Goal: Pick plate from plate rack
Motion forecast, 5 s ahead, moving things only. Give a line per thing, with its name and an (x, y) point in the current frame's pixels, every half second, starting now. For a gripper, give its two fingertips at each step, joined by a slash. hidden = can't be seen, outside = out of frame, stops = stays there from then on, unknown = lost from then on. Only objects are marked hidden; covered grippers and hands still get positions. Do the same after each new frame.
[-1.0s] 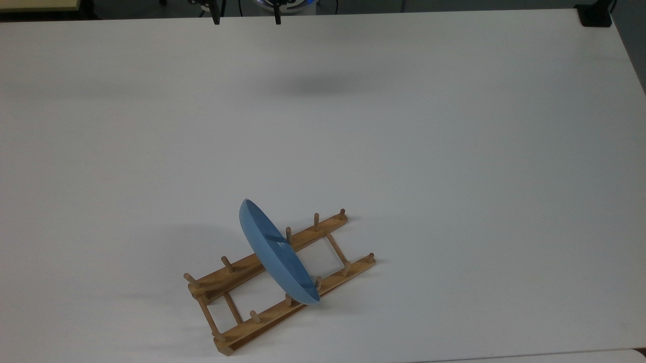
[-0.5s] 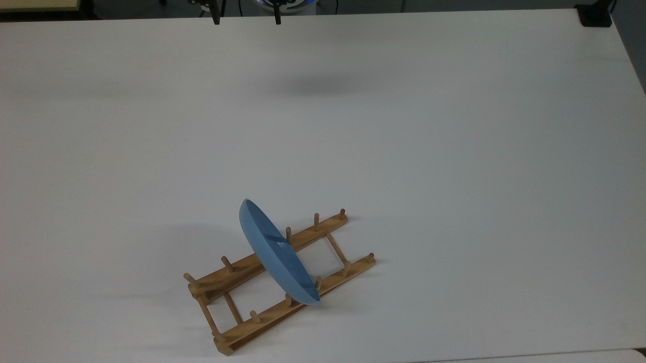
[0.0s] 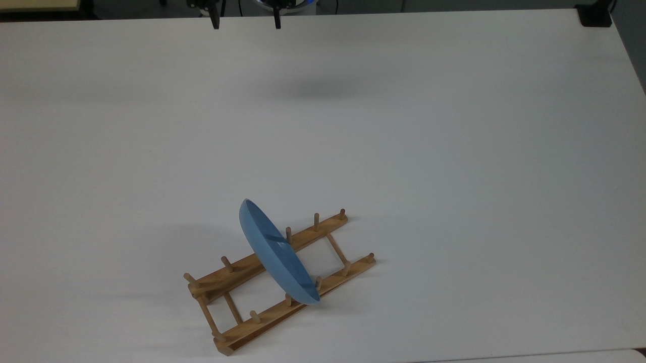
blue plate: (279, 252) (279, 252) (279, 252) (279, 252) (278, 252) (276, 251) (273, 242) (272, 238) (276, 215) (305, 179) (308, 109)
wooden plate rack: (281, 280) (281, 280) (281, 280) (281, 280) (280, 280) (280, 280) (282, 269) stops
gripper: (220, 27)/(276, 26) (213, 74)/(272, 74) (210, 170)/(255, 176) (228, 195)/(259, 201) (229, 204)/(252, 209) (234, 206)/(240, 208) (223, 206)/(226, 207) (219, 204)/(222, 204) (210, 180)/(213, 181) (239, 155)/(242, 156) (251, 109)/(253, 108)

